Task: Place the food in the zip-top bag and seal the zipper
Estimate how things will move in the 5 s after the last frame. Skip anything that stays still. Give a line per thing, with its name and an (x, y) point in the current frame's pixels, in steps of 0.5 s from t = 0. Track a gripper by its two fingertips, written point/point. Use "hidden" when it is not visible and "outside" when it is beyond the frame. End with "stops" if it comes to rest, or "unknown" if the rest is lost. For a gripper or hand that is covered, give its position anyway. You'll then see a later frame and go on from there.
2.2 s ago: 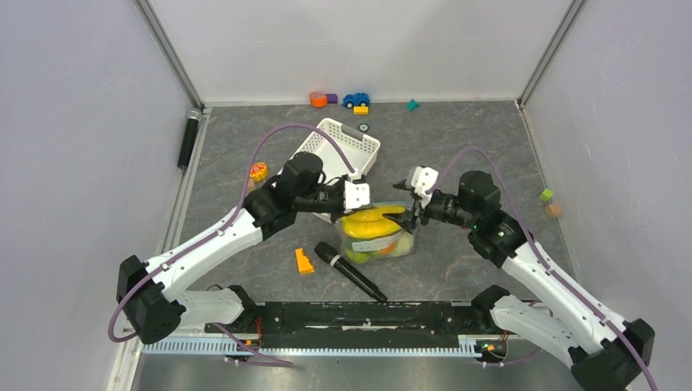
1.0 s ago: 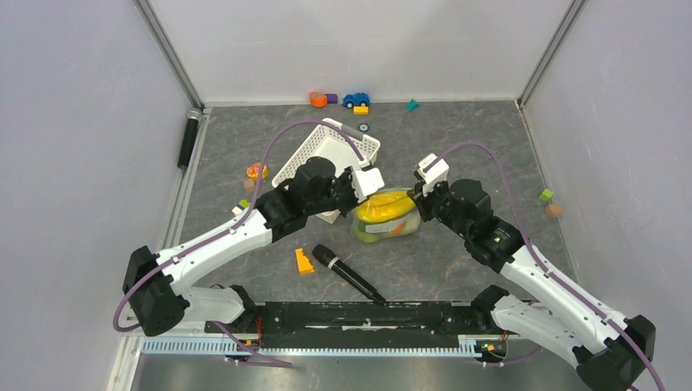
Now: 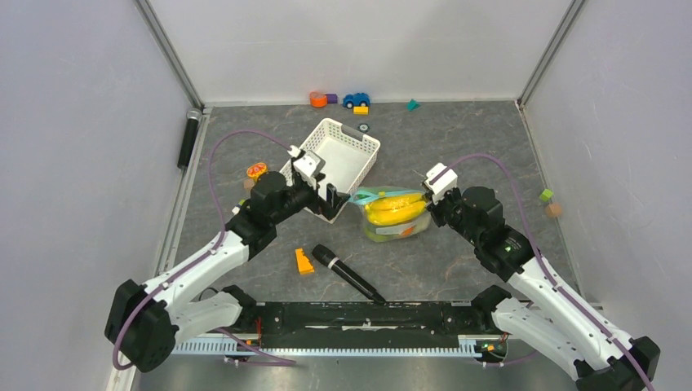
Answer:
clear zip-top bag with toy fruit: (393, 213) (398, 212) (403, 212) (409, 211) (413, 210) (413, 208) (413, 205) (413, 202) (412, 199) stops
left gripper: (337, 212)/(349, 197) (338, 209)/(353, 194) (339, 206)/(357, 192) (340, 203)/(361, 189) (341, 202)/(365, 188) (346, 209)/(370, 196) (352, 216)/(375, 203) (357, 223)/(380, 211) (362, 230)/(384, 218) (367, 237)/(389, 226) (372, 244)/(394, 234)
right gripper: (425, 200)/(425, 195) (425, 199)/(425, 195) (425, 199)/(425, 194) (425, 198)/(426, 194) (425, 197)/(426, 192) (423, 191)/(424, 187) (421, 186)/(423, 181) (420, 180)/(421, 176) (418, 175)/(420, 170) (416, 169)/(418, 165) (415, 164)/(416, 160)

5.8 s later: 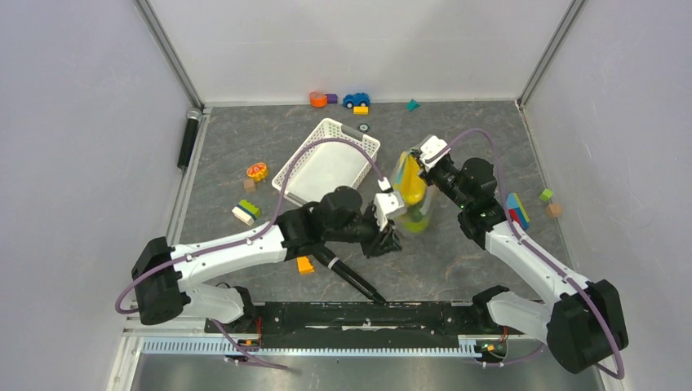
clear zip-top bag with toy fruit: (412, 190) (379, 196) (382, 213) (382, 207) (381, 206) (381, 204) (398, 194) (414, 194) (428, 184) (444, 177) (456, 174)
white plastic basket: (325, 168) (314, 159) stops
left gripper: (379, 255)/(401, 245) (373, 259)/(397, 245) (365, 234)/(383, 213) (368, 220)/(377, 205) (364, 213)/(369, 204) (354, 217)/(359, 209) (326, 207)/(354, 210) (283, 190)/(338, 200) (272, 192)/(328, 197) (269, 192)/(324, 195) (264, 193)/(318, 193)
right gripper: (412, 156)/(414, 151) (393, 173)/(394, 168) (391, 181)/(392, 176) (394, 181)/(395, 177) (392, 178)/(393, 173) (393, 173)/(395, 169) (411, 168)/(413, 164) (432, 161)/(435, 157) (446, 156)/(449, 152) (457, 142)/(460, 138) (467, 137)/(474, 130)

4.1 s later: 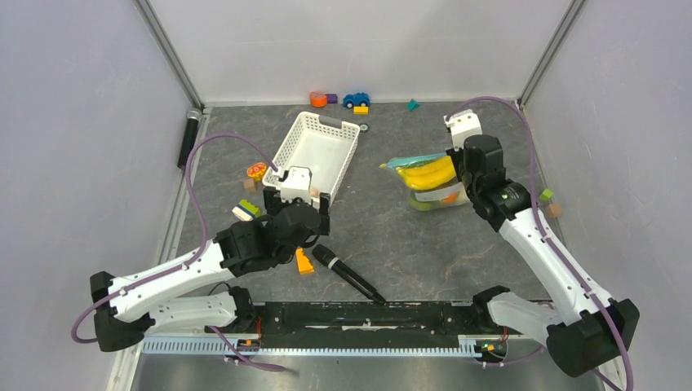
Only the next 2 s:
clear zip-top bag with toy fruit: (430, 181) (447, 175) (457, 174) (463, 177) (464, 177)
left gripper: (269, 192)/(325, 197) (269, 192)/(324, 195) (261, 193)/(315, 193) (246, 194)/(302, 190) (232, 194)/(290, 187)
right gripper: (449, 156)/(452, 151) (459, 138)/(463, 134) (470, 140)/(477, 131) (482, 156)/(495, 137) (494, 167)/(510, 143)

